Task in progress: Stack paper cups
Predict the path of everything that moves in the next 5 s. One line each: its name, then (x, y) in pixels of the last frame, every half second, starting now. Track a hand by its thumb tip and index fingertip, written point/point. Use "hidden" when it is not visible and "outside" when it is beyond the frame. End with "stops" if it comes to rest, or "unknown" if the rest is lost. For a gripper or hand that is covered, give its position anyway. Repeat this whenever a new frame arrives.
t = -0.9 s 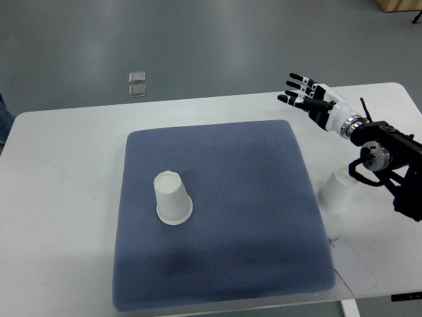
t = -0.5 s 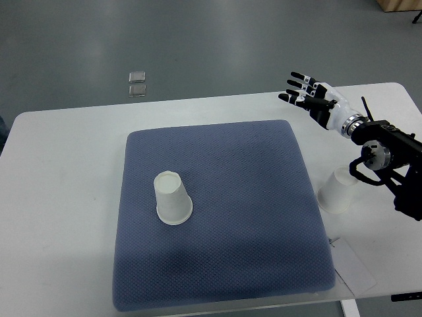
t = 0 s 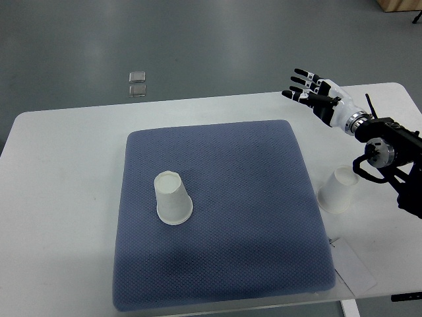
white paper cup: (338, 190) (338, 190) (338, 190) (338, 190) (338, 190) (338, 190) (338, 190) (337, 190) (336, 188) (326, 161) (251, 137)
five-fingered robot hand: (283, 93)/(295, 71) (281, 94)/(293, 71) (284, 96)/(291, 67) (306, 117)/(297, 77) (340, 157)/(309, 116) (356, 186)/(317, 153) (358, 196)/(321, 164) (355, 193)/(322, 166) (349, 189)/(324, 169) (339, 161)/(318, 144) (265, 136)/(239, 121)

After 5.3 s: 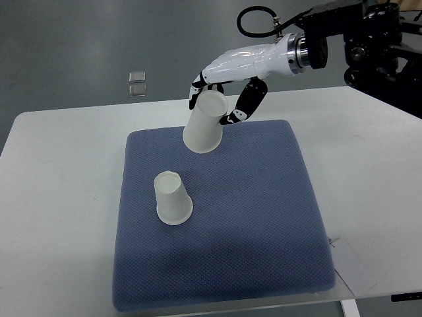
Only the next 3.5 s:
white paper cup: (205, 123) (167, 152) (160, 169) (165, 169) (167, 178) (173, 195) stops
five-fingered robot hand: (221, 122)/(191, 108) (183, 148)/(148, 139) (174, 165)/(140, 158) (178, 166)/(146, 158) (183, 169)/(147, 157) (213, 144)/(169, 115) (262, 83)/(254, 43) (285, 81)/(301, 55)

